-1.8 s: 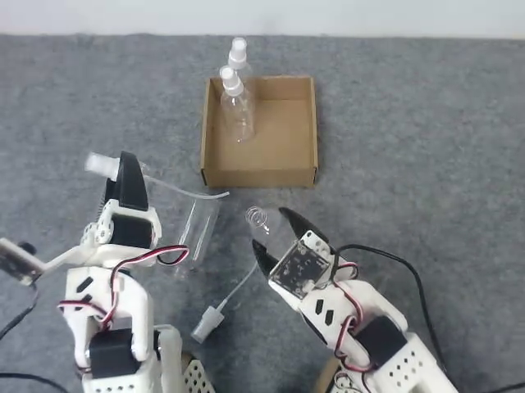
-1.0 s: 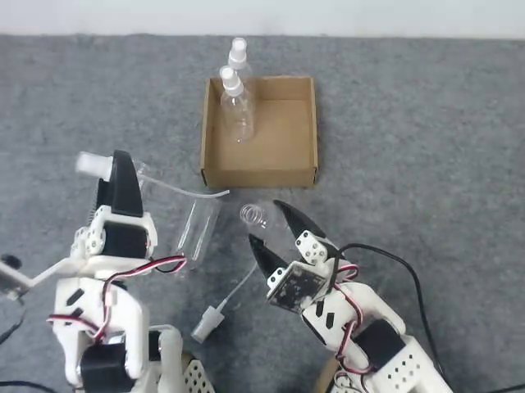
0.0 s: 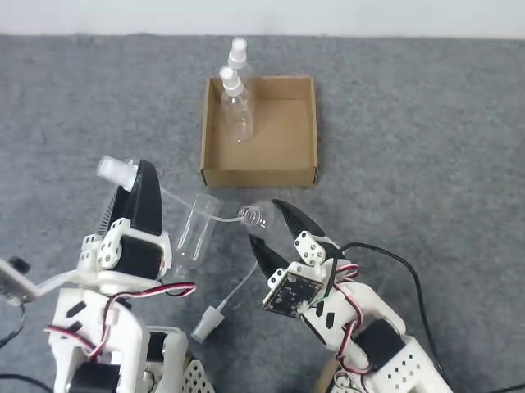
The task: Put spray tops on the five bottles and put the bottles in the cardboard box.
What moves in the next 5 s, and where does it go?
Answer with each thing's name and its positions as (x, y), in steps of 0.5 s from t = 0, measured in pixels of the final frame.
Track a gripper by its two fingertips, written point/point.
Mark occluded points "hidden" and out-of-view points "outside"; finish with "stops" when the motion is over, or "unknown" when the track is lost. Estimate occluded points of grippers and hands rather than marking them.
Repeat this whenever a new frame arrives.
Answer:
white spray top with tube: (151, 187) (159, 180) (182, 184) (205, 192) (230, 201) (243, 206) (247, 212) (246, 218) (241, 220) stops
left gripper: (143, 160)/(125, 183) (149, 151)/(130, 173) (179, 157)/(157, 175) (205, 164)/(179, 181) (233, 176)/(206, 188) (251, 189)/(224, 194) (262, 198)/(229, 201) (279, 210)/(227, 211) (264, 201)/(213, 199) (240, 183)/(190, 190) (229, 171)/(183, 183)

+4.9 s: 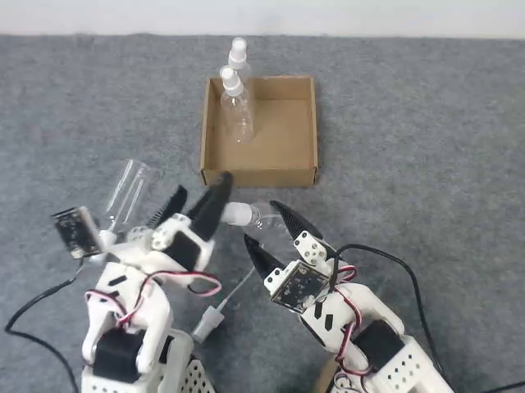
white spray top with tube: (242, 214) (236, 223) (231, 230) (227, 233) (223, 236) (223, 233) (228, 222) (233, 211) (240, 204) (253, 148) (276, 102)
clear plastic bottle: (268, 226) (260, 235) (254, 241) (251, 244) (249, 246) (249, 244) (254, 235) (260, 226) (264, 219) (255, 182) (249, 160)
left gripper: (228, 172)/(182, 185) (235, 167)/(188, 177) (224, 162)/(179, 174) (187, 157)/(146, 178) (151, 152)/(113, 183) (127, 151)/(92, 187) (123, 156)/(90, 193) (119, 161)/(87, 199) stops
right gripper: (244, 234)/(270, 201) (236, 244)/(261, 209) (230, 251)/(255, 216) (228, 254)/(251, 218) (225, 257)/(247, 221) (225, 254)/(247, 218) (226, 243)/(253, 207) (227, 232)/(258, 195) (231, 223)/(265, 185) (229, 183)/(276, 147) (238, 133)/(287, 124)

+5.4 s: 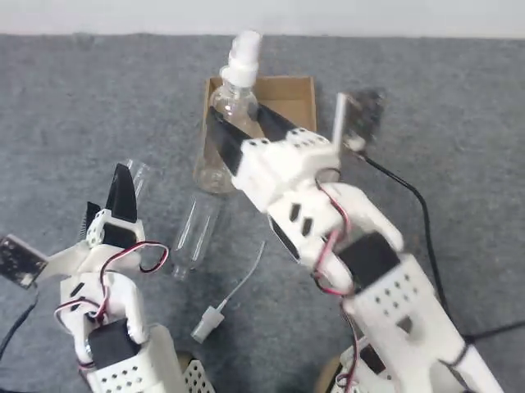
white spray top with tube: (238, 80) (227, 66) (226, 88) (221, 98) (223, 110) (225, 120) (223, 123) (229, 119) (234, 125) (232, 132) (231, 132)
clear plastic bottle: (225, 136) (221, 120) (227, 131) (226, 135) (231, 142) (234, 148) (232, 150) (235, 147) (237, 150) stops
right gripper: (210, 107)/(257, 104) (202, 95)/(244, 89) (207, 114)/(245, 98) (203, 119)/(240, 103) (208, 129)/(241, 113) (211, 138)/(242, 122) (209, 140)/(240, 124) (212, 141)/(246, 123) (215, 144)/(252, 124) (214, 148)/(253, 127) (217, 154)/(261, 130)

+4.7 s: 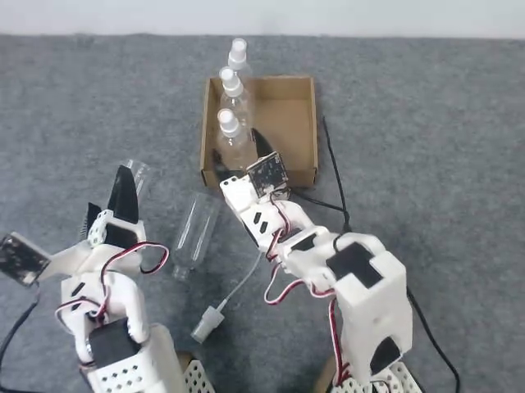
left gripper: (121, 165)/(89, 202) (121, 165)/(89, 202) (121, 165)/(89, 202) (121, 165)/(89, 202) (121, 165)/(89, 202) (121, 165)/(89, 202) (121, 165)/(89, 202) (121, 165)/(89, 202) (127, 167)/(89, 202) (120, 169)/(82, 204) (114, 172)/(74, 208)
right gripper: (214, 149)/(253, 128) (218, 157)/(266, 131) (222, 165)/(280, 135) (226, 174)/(290, 140) (230, 184)/(285, 151) (233, 197)/(278, 169) (234, 214)/(266, 195) (242, 225)/(253, 218) (245, 237)/(257, 231) (240, 237)/(253, 232) (233, 235)/(249, 231)

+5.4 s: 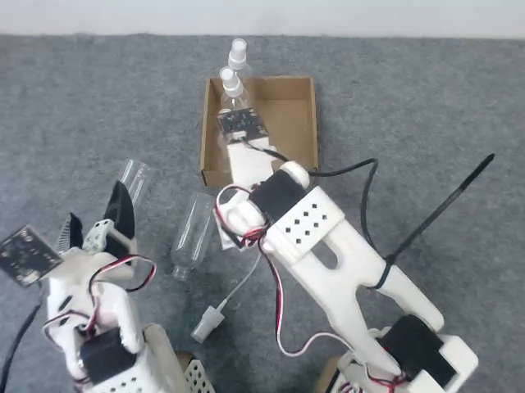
clear plastic bottle: (128, 194) (128, 194) (128, 194) (128, 194) (128, 194) (126, 193) (126, 193) (113, 192) (111, 196) (107, 199) (116, 202)
white spray top with tube: (108, 233) (108, 233) (108, 233) (108, 233) (108, 233) (109, 233) (109, 233) (109, 233) (107, 236) (101, 241) (105, 243)
left gripper: (118, 181)/(71, 213) (116, 192)/(65, 221) (125, 204)/(71, 225) (134, 216)/(77, 228) (145, 227)/(84, 231) (157, 235)/(97, 234) (147, 234)/(96, 233) (126, 232)/(97, 231) (117, 237)/(96, 236) (115, 244)/(92, 241) (118, 245)/(94, 241)
right gripper: (235, 237)/(251, 233) (242, 235)/(258, 231) (241, 235)/(257, 231) (240, 235)/(256, 231) (240, 235)/(256, 231) (240, 235)/(256, 231) (240, 235)/(256, 231) (240, 235)/(256, 231) (240, 235)/(256, 231) (240, 235)/(256, 231) (246, 235)/(263, 230)

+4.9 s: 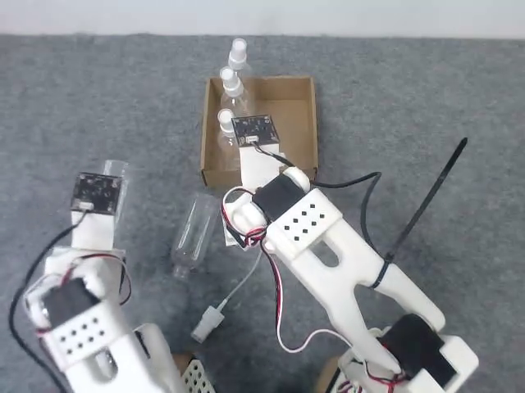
clear plastic bottle: (110, 202) (139, 201) (164, 206) (189, 210) (238, 240) (260, 254) (257, 251) stops
white spray top with tube: (101, 244) (122, 239) (139, 238) (153, 241) (161, 260) (161, 267) (158, 266) stops
left gripper: (114, 246)/(90, 242) (132, 245)/(111, 236) (145, 247)/(124, 232) (160, 248)/(141, 227) (168, 249)/(145, 222) (149, 247)/(112, 227) (127, 235)/(86, 231) (120, 225)/(81, 230) (124, 226)/(82, 231) stops
right gripper: (240, 236)/(257, 232) (267, 230)/(286, 224) (281, 223)/(301, 217) (290, 219)/(310, 213) (290, 219)/(310, 213) (290, 219)/(310, 212) (291, 221)/(310, 210) (284, 231)/(301, 213) (264, 251)/(273, 224) (251, 263)/(254, 229) (254, 267)/(253, 231)

